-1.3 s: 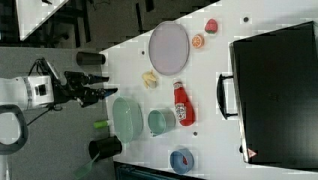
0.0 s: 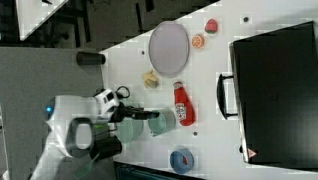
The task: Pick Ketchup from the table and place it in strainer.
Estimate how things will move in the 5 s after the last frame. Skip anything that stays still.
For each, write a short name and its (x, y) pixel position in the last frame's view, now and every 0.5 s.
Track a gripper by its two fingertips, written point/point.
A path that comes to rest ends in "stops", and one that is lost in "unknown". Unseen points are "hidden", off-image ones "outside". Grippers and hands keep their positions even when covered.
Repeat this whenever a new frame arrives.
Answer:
red ketchup bottle: (183, 104) (183, 104) (183, 104) (179, 104) (163, 104) (148, 105) (134, 108) (121, 117) (119, 120) (123, 121) (127, 121)
black robot gripper: (155, 114)/(159, 115) (168, 110)/(172, 112) (179, 108)/(184, 109) (179, 107)/(184, 109) (164, 108)/(168, 109) (148, 108)/(153, 109) (134, 111)/(138, 113) (122, 119)/(125, 121) (117, 122)/(120, 123) (115, 121)/(120, 121) (114, 120)/(120, 119)

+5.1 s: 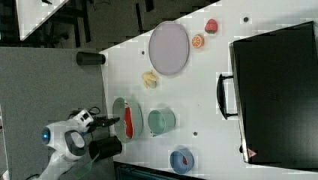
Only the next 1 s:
black robot gripper: (114, 119)/(120, 119) (119, 101)/(129, 111) (124, 83)/(138, 104)

